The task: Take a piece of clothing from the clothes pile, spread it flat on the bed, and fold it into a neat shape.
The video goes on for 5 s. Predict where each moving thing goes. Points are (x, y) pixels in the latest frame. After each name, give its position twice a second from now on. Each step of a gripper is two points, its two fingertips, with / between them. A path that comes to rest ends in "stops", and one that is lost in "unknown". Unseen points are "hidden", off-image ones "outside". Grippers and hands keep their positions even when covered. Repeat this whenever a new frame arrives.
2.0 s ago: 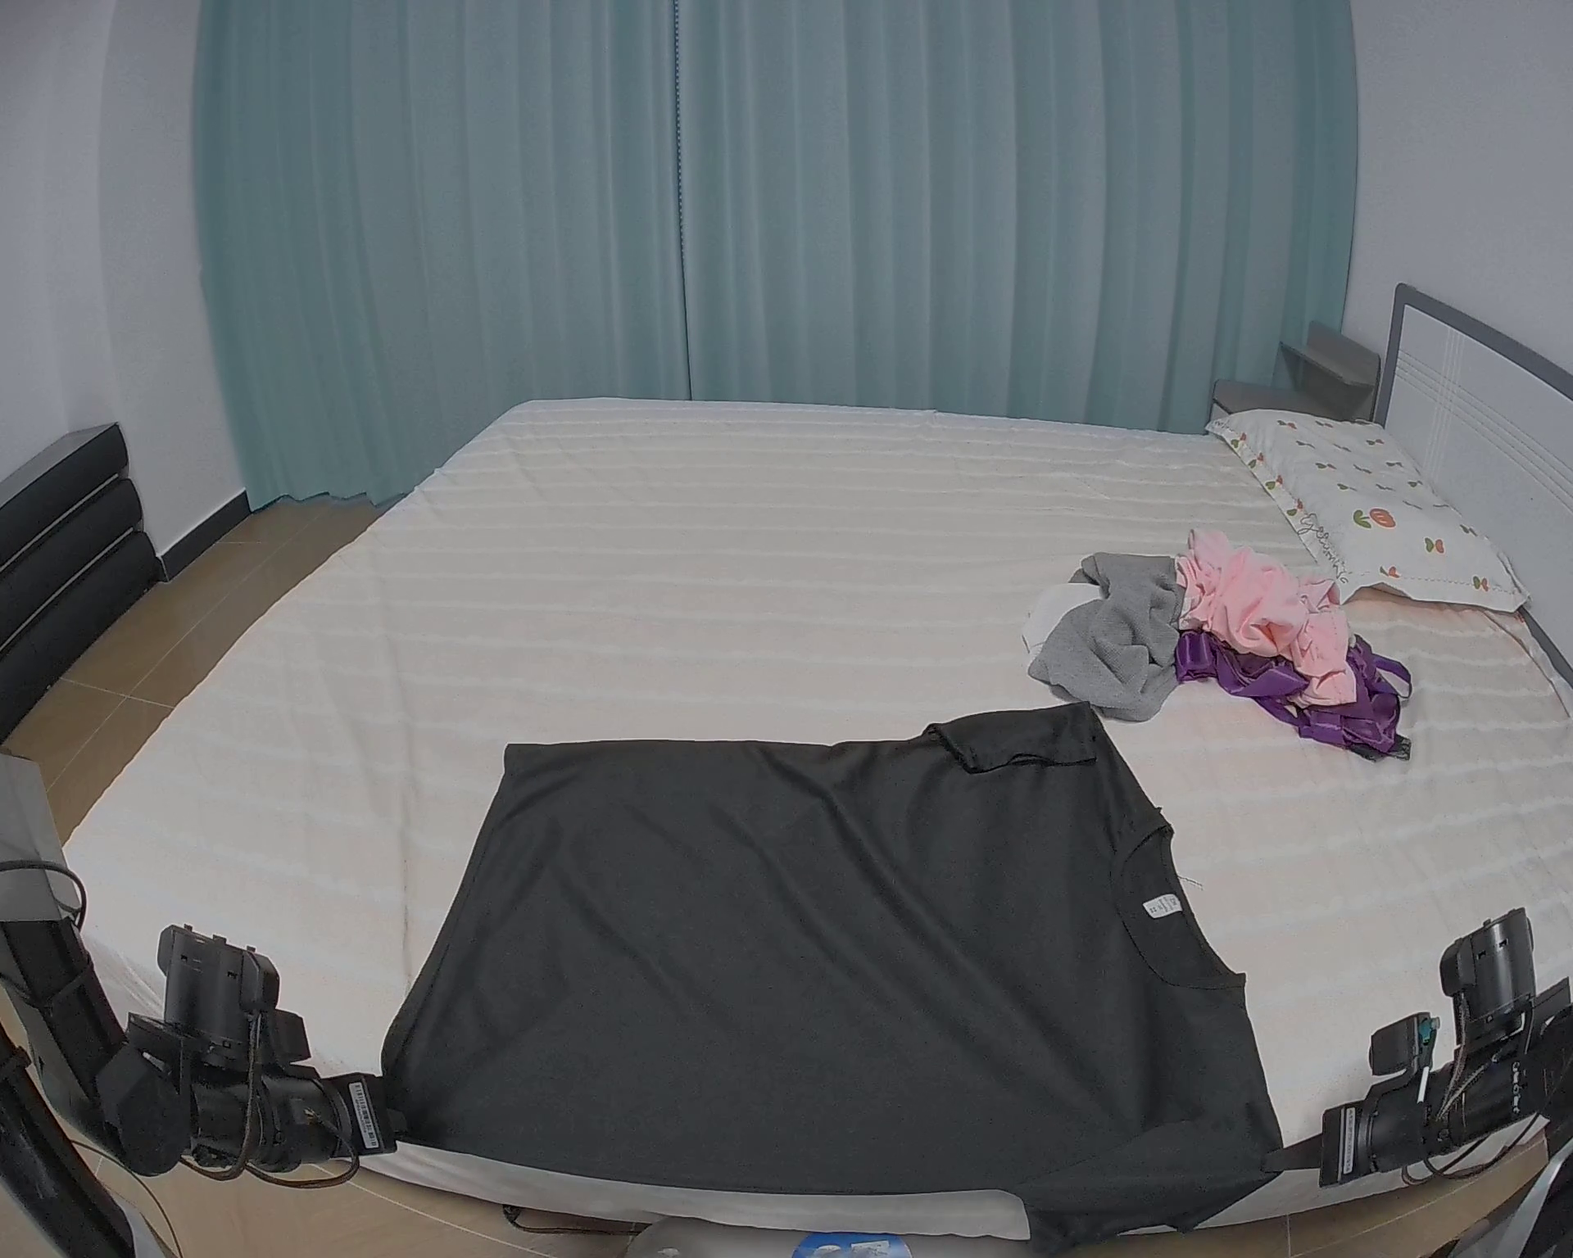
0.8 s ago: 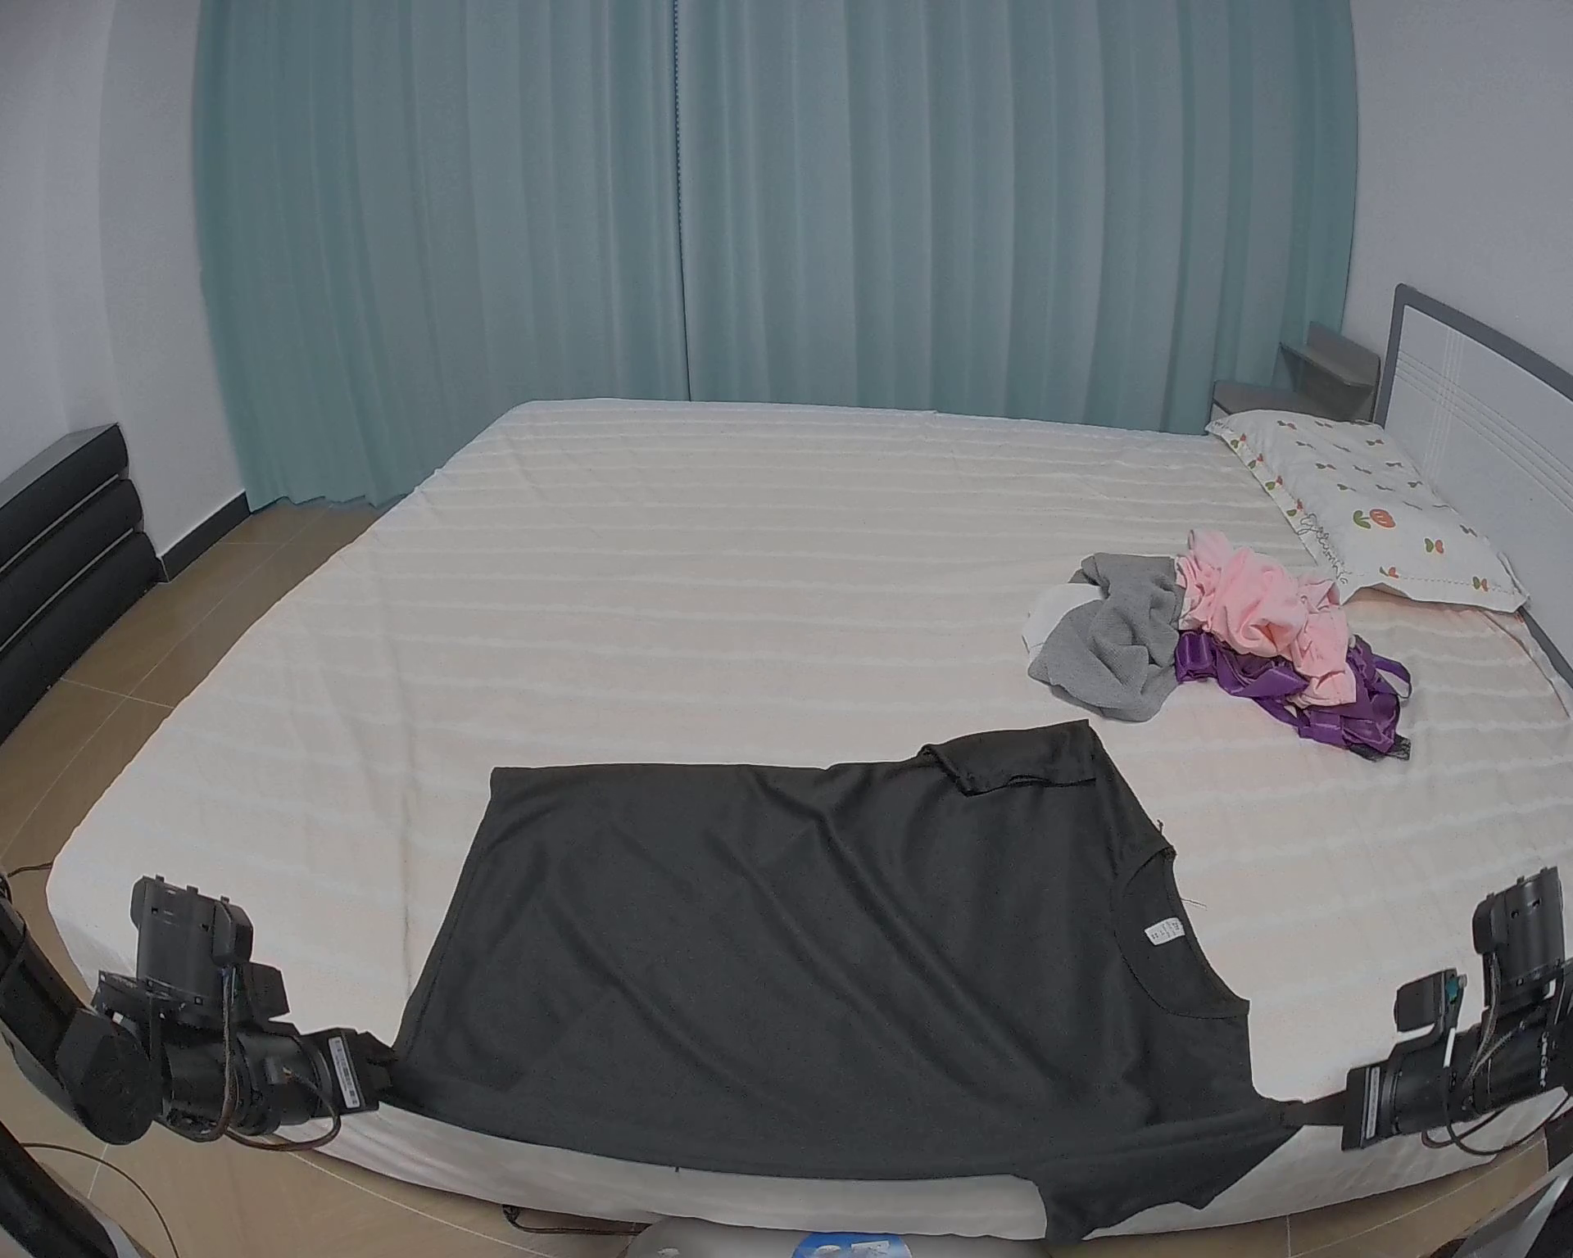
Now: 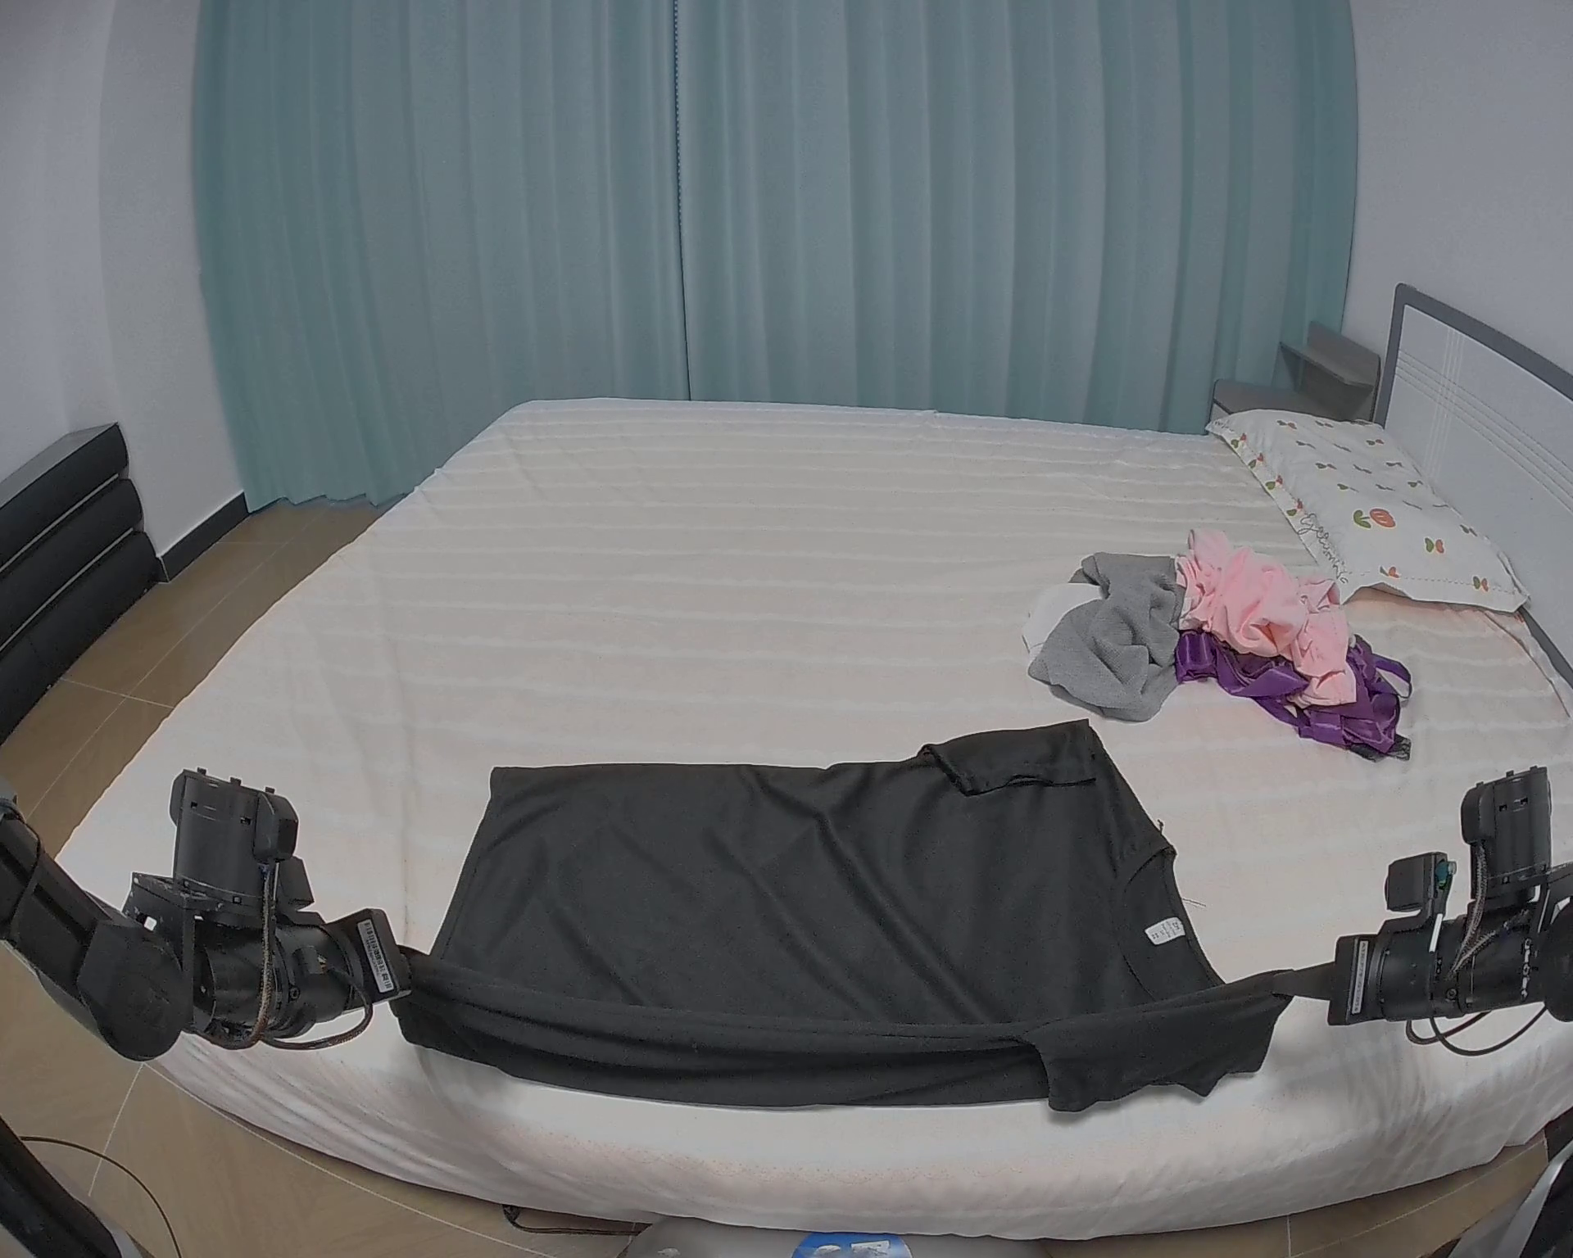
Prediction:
robot's left gripper: (395, 965)/(401, 963) (397, 970)/(403, 968) (433, 935)/(438, 933) (425, 935)/(430, 933) (411, 931)/(417, 928) (430, 929)/(436, 927) (459, 933)/(464, 930) (421, 951)/(511, 897) (401, 922)/(477, 842) (437, 968)/(513, 889) (449, 967)/(525, 889)
robot's right gripper: (1278, 984)/(1282, 984) (1275, 981)/(1279, 981) (1233, 926)/(1237, 927) (1240, 926)/(1244, 926) (1241, 913)/(1245, 914) (1218, 896)/(1222, 896) (1169, 895)/(1174, 896) (1113, 889)/(1193, 911) (1131, 871)/(1198, 914) (1130, 919)/(1195, 962) (1119, 935)/(1186, 976)

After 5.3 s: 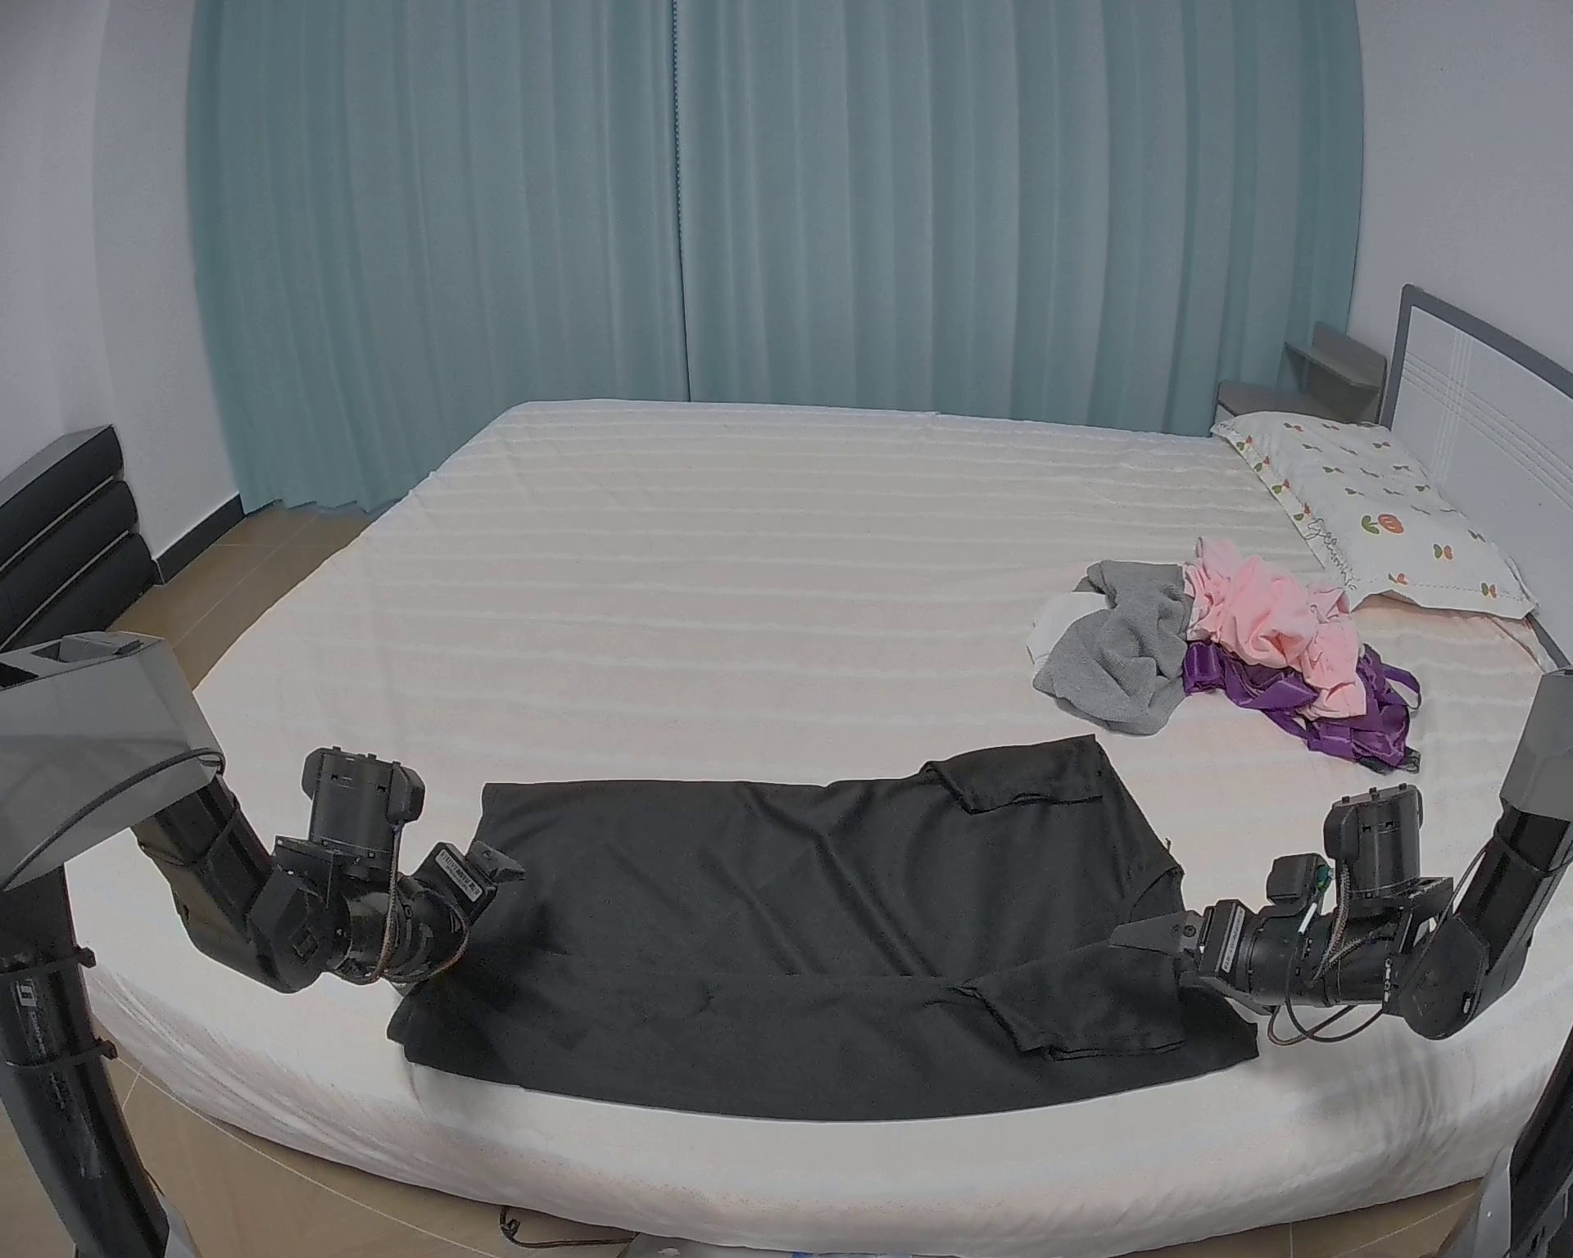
robot's left gripper: (445, 955)/(513, 871) (415, 931)/(496, 866) (437, 929)/(482, 893) (432, 919)/(437, 916) (429, 918)/(434, 914) (429, 918)/(433, 914) (424, 926)/(429, 922) (393, 919)/(398, 916) (377, 920)/(382, 916) (388, 920)/(394, 917) (424, 928)/(429, 926)
robot's right gripper: (1117, 938)/(1184, 979) (1117, 940)/(1184, 980) (1118, 941)/(1186, 980) (1124, 899)/(1191, 933) (1115, 902)/(1183, 924) (1121, 930)/(1163, 938) (1172, 923)/(1175, 924) (1212, 909)/(1216, 910) (1229, 905)/(1233, 906) (1216, 893)/(1219, 894) (1187, 890)/(1190, 891)

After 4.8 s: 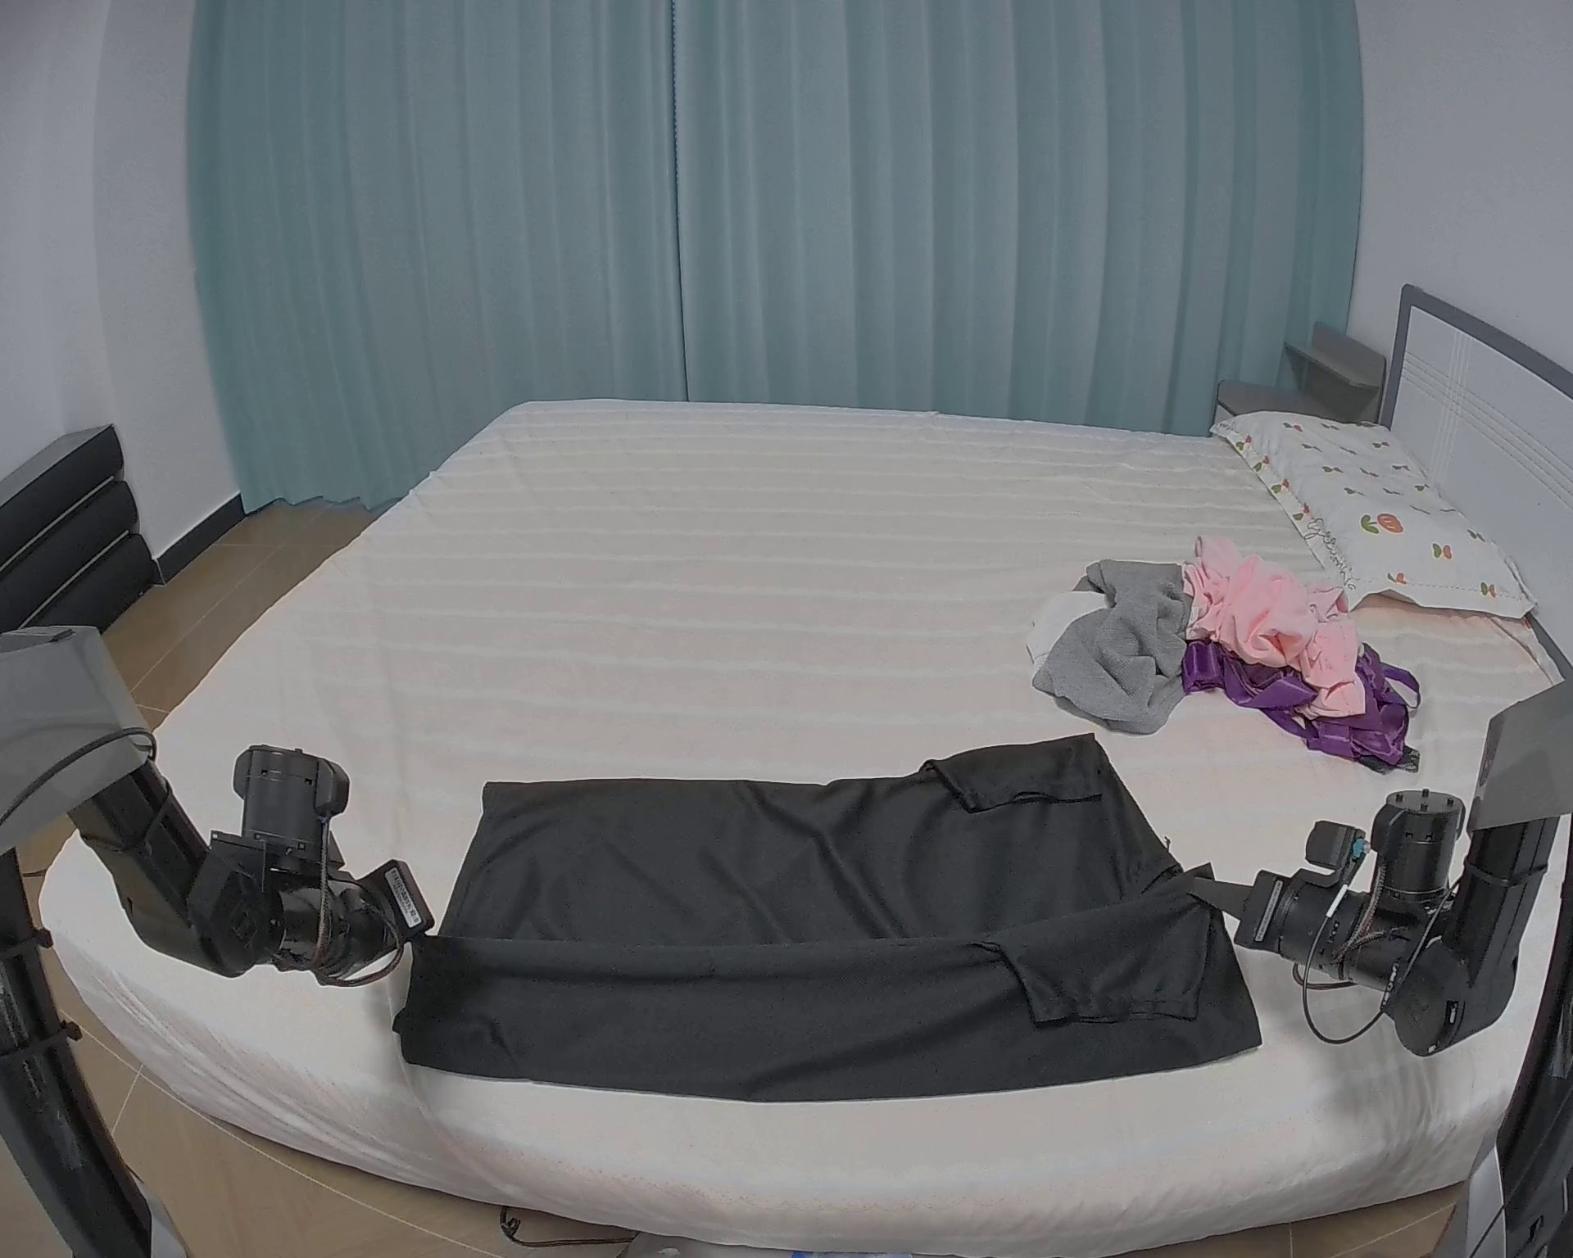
robot's left gripper: (411, 925)/(416, 922) (434, 931)/(439, 928) (398, 953)/(479, 898) (393, 827)/(468, 759) (466, 772)/(535, 709) (479, 779)/(535, 708) (477, 789)/(533, 721) (494, 773)/(498, 769) (473, 748)/(476, 743) stops
robot's right gripper: (1198, 886)/(1201, 887) (1167, 902)/(1171, 903) (1142, 865)/(1191, 902) (1141, 848)/(1182, 902) (1128, 852)/(1168, 907) (1133, 856)/(1173, 912) (1132, 861)/(1171, 917) (1141, 843)/(1183, 900) (1109, 765)/(1157, 826) (1068, 722)/(1130, 770) (986, 730)/(1056, 775)

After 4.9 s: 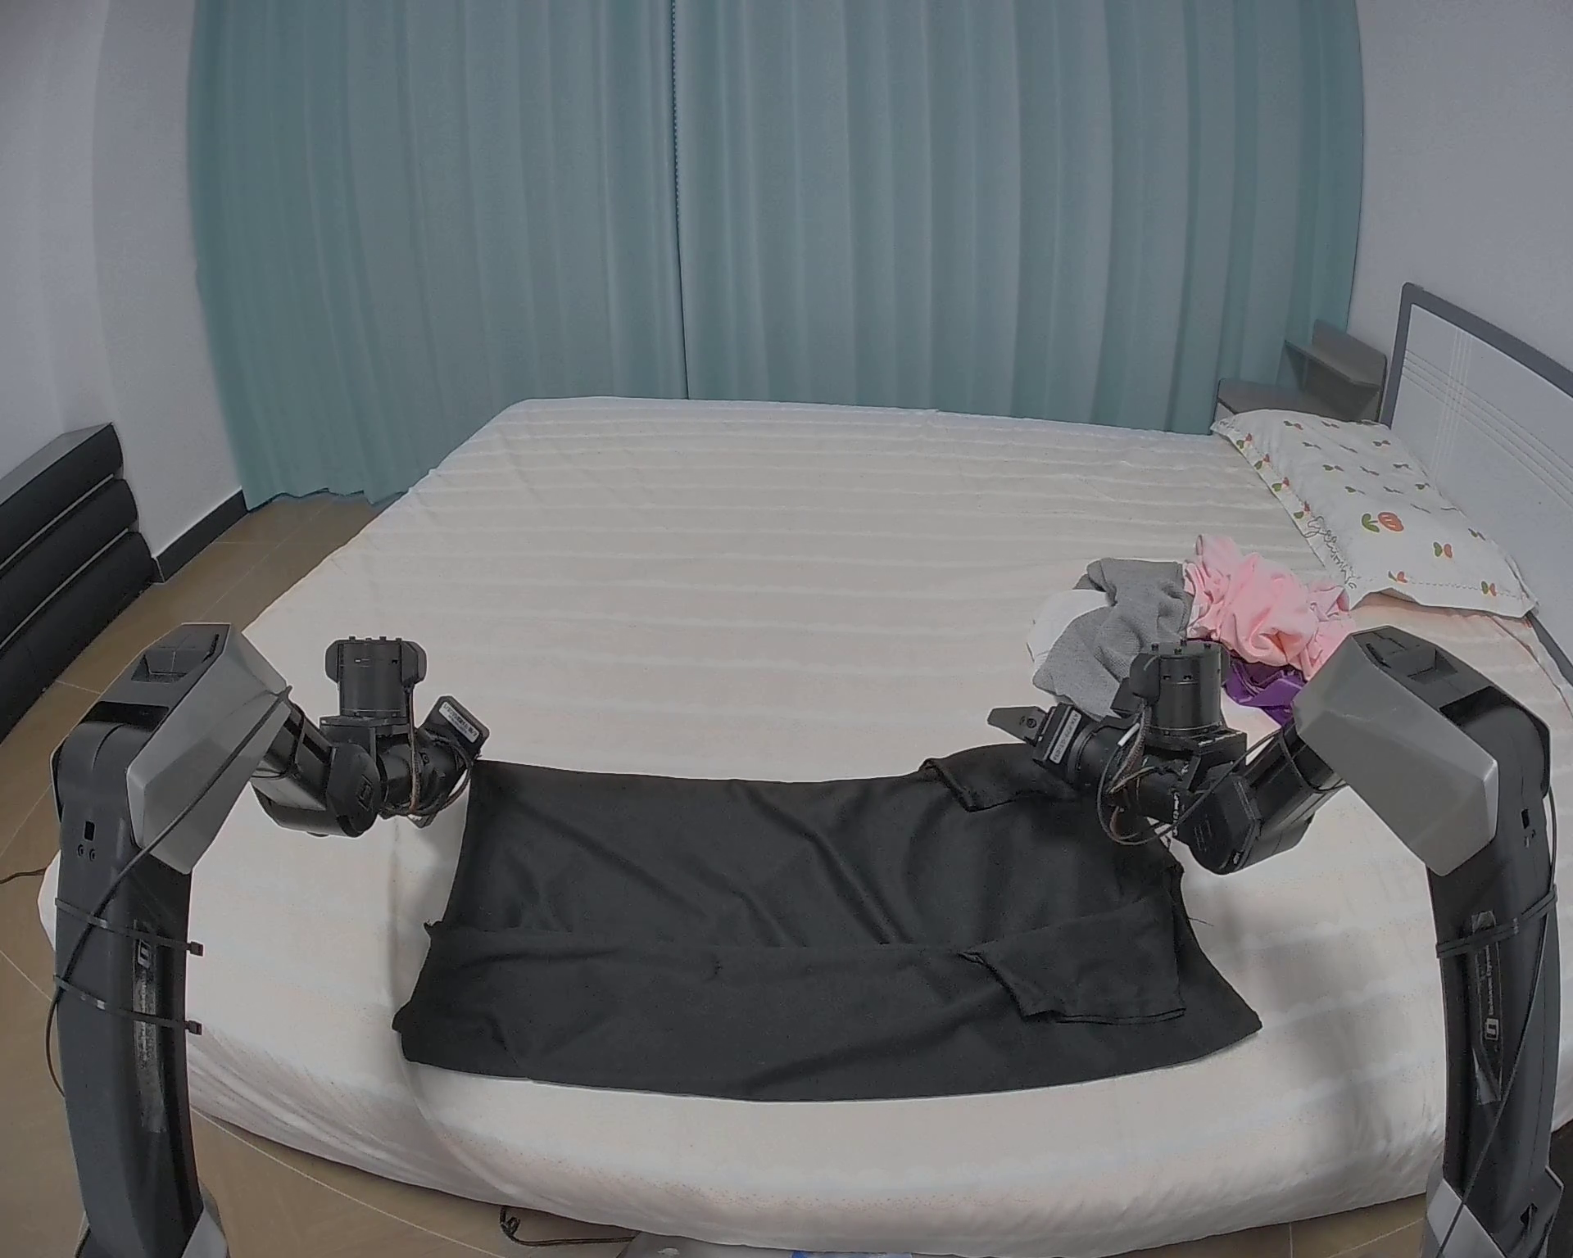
robot's left gripper: (470, 754)/(473, 749) (471, 754)/(473, 750) (471, 755)/(474, 750) (472, 755)/(474, 751) (473, 758)/(475, 753) (473, 758)/(476, 754) (473, 757)/(476, 753) (473, 756)/(476, 752) (471, 752)/(474, 748) (460, 735)/(463, 731) (474, 768)/(515, 707)
robot's right gripper: (997, 719)/(1065, 764) (974, 740)/(1043, 799) (989, 748)/(1058, 812) (976, 748)/(1043, 814) (994, 589)/(1034, 666) (1053, 656)/(1110, 713) (1071, 691)/(1133, 736) (1095, 733)/(1098, 736) (1105, 708)/(1108, 711) (1131, 691)/(1134, 694) (1122, 711)/(1125, 714)

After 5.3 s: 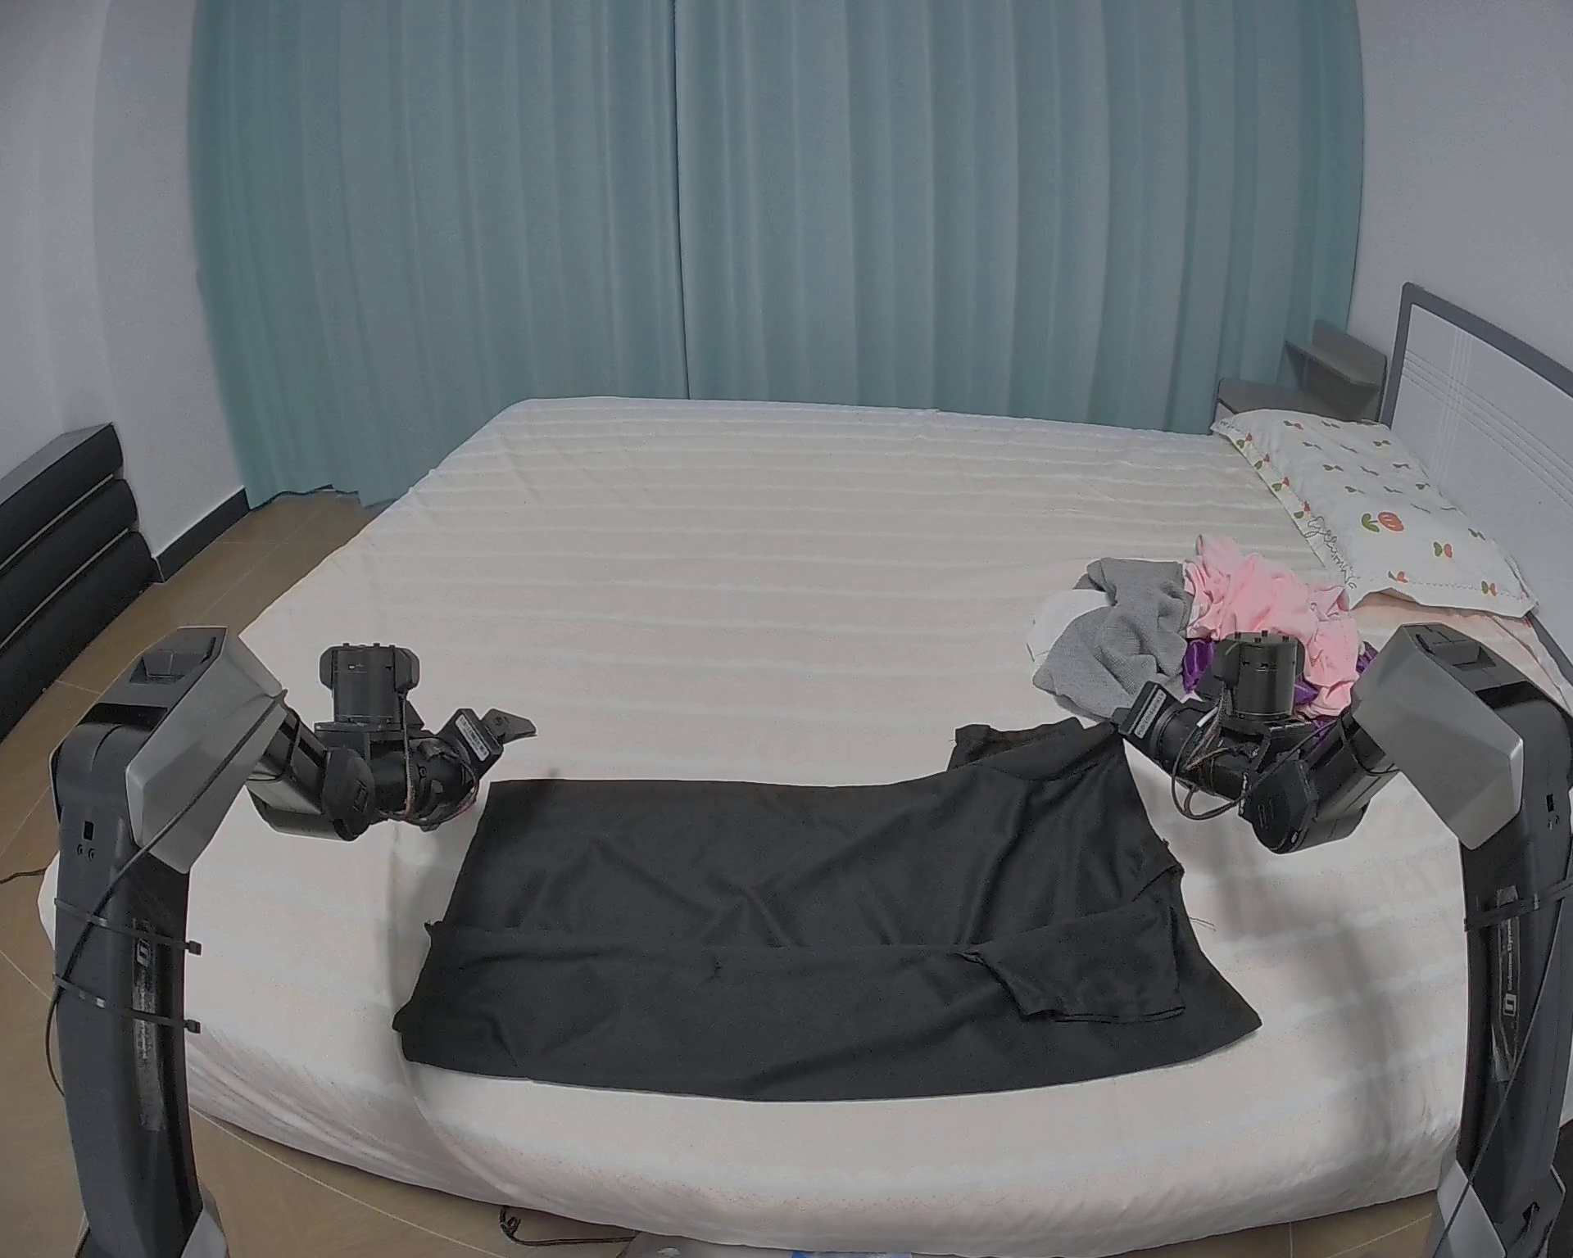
black T-shirt: (833, 926) (833, 926) (831, 924) (827, 915) (824, 913) (825, 921) (824, 934) (826, 950) (834, 962) stops
robot's left gripper: (470, 792)/(529, 729) (495, 793)/(532, 755) (493, 769)/(497, 765) (473, 753)/(476, 749) (457, 737)/(460, 733) (458, 776)/(461, 772) (437, 785)/(440, 782) (416, 816)/(420, 813) (408, 856)/(412, 853) (385, 914)/(455, 863) (415, 852)/(479, 789)
robot's right gripper: (1118, 719)/(1121, 721) (1114, 726)/(1117, 729) (1116, 725)/(1119, 728) (1125, 703)/(1128, 705) (1133, 700)/(1136, 703) (1137, 740)/(1140, 743) (1151, 769)/(1154, 772) (1174, 806)/(1176, 808) (1180, 860)/(1183, 862) (1147, 854)/(1199, 889) (1139, 792)/(1184, 848)

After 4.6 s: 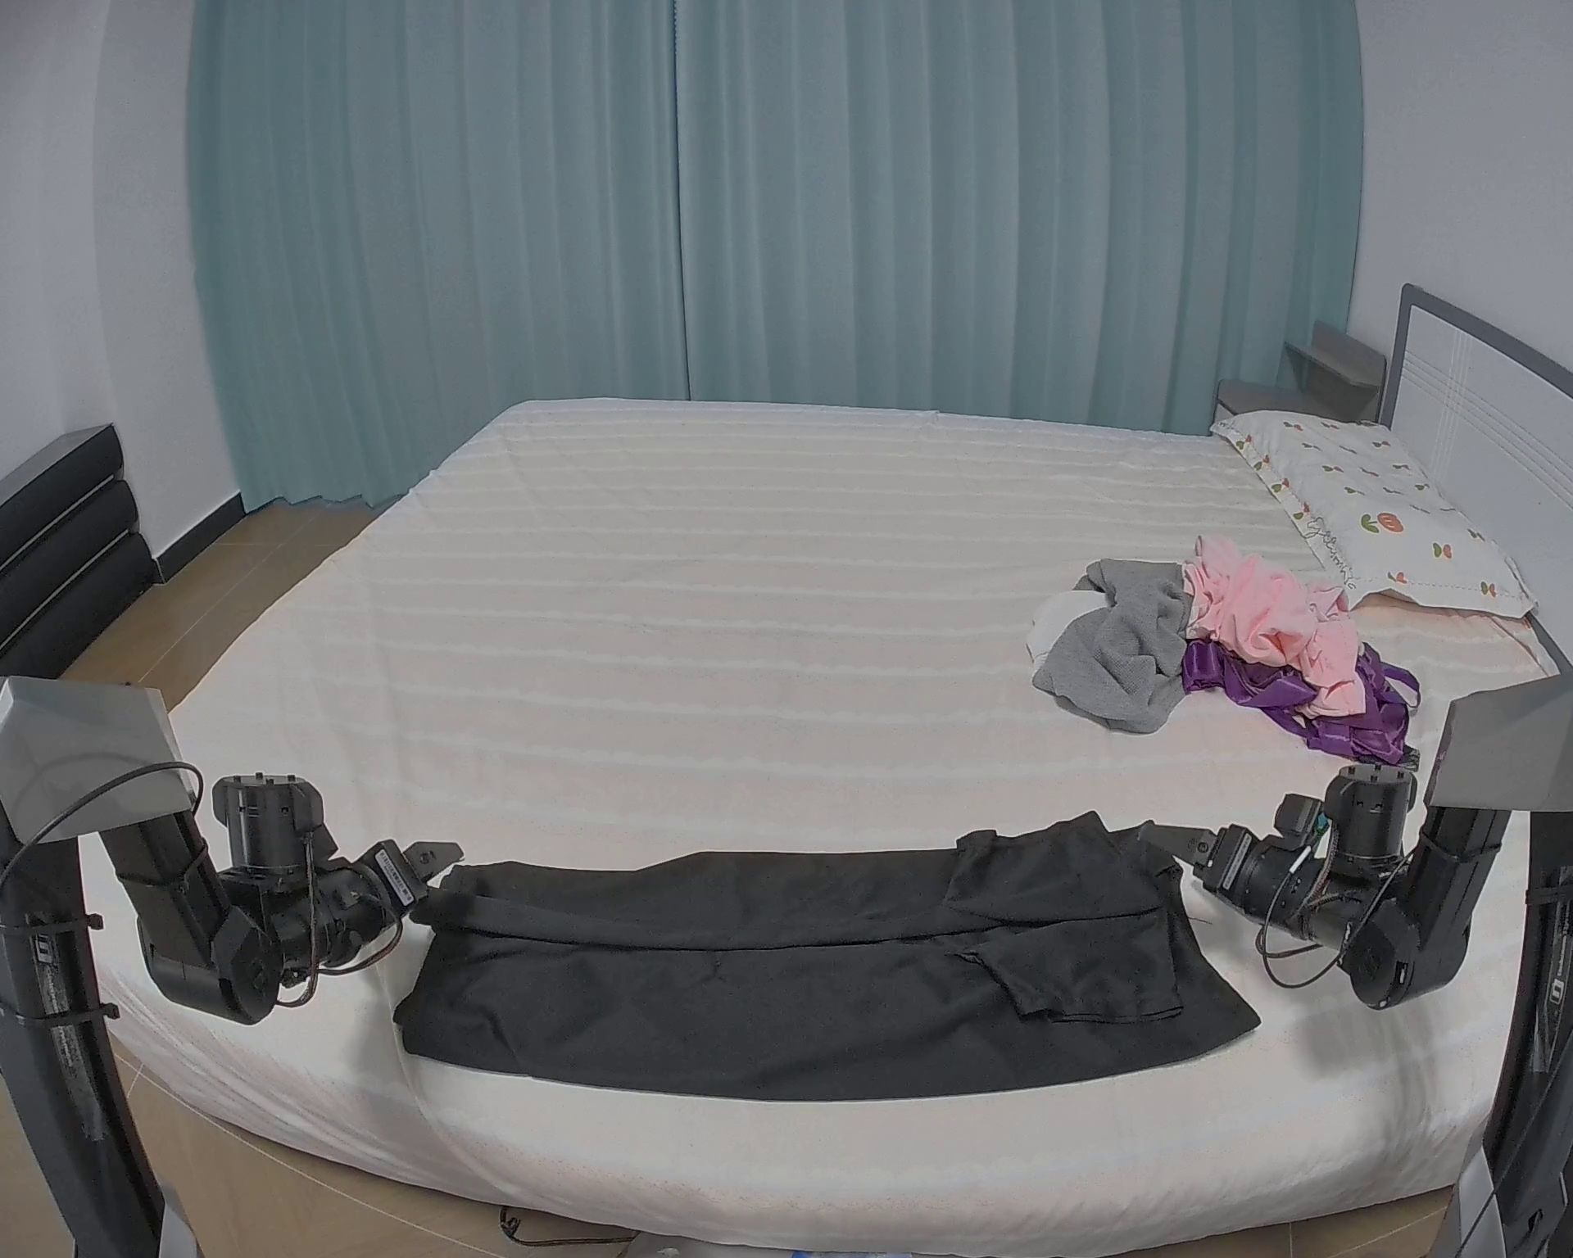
black T-shirt: (836, 963) (836, 963) (836, 963) (831, 961) (831, 961) (831, 960) (833, 959) (831, 955) (833, 927) (833, 910) (833, 907)
robot's left gripper: (385, 903)/(455, 850) (429, 856)/(494, 792) (470, 860)/(486, 845) (444, 831)/(447, 828) (442, 839)/(446, 835) (444, 842)/(447, 838) (438, 849)/(462, 823) (384, 869)/(442, 794) (413, 948)/(473, 864) (442, 1007)/(505, 924) (438, 994)/(493, 916)
robot's right gripper: (1147, 833)/(1199, 871) (1137, 793)/(1181, 852) (1135, 810)/(1179, 870) (1135, 806)/(1180, 867) (1120, 796)/(1167, 855) (1160, 821)/(1163, 825) (1158, 812)/(1176, 837) (1172, 799)/(1213, 873) (1190, 857)/(1228, 936) (1174, 906)/(1216, 978) (1159, 945)/(1206, 1015)

